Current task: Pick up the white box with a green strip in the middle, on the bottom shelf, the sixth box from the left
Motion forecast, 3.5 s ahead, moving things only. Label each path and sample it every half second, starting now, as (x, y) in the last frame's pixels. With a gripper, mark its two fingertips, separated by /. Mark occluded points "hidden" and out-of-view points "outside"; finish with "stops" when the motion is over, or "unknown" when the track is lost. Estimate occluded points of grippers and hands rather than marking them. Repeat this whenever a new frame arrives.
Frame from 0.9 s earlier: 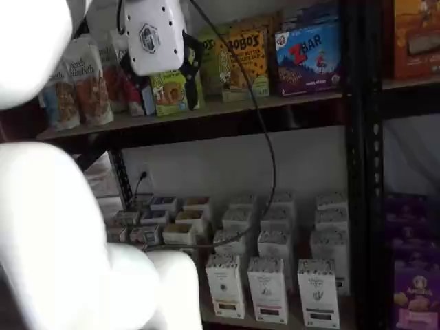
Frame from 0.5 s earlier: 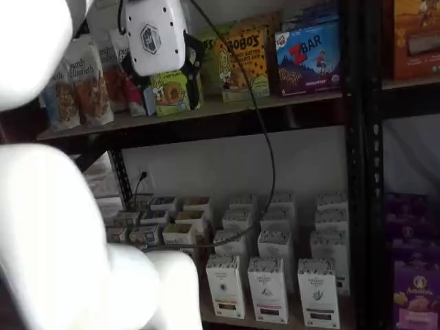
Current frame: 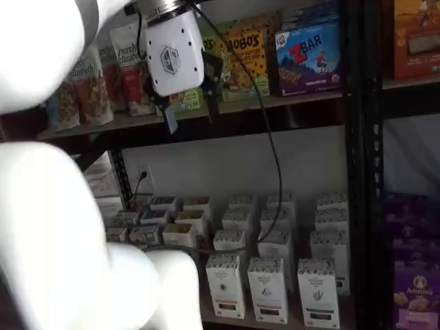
gripper: (174, 127)/(212, 117) (192, 150)/(228, 143) (205, 175)/(241, 172) (217, 204)/(251, 201) (227, 223)/(260, 219) (232, 240)/(264, 238) (242, 248)/(272, 247) (259, 259)/(288, 258)

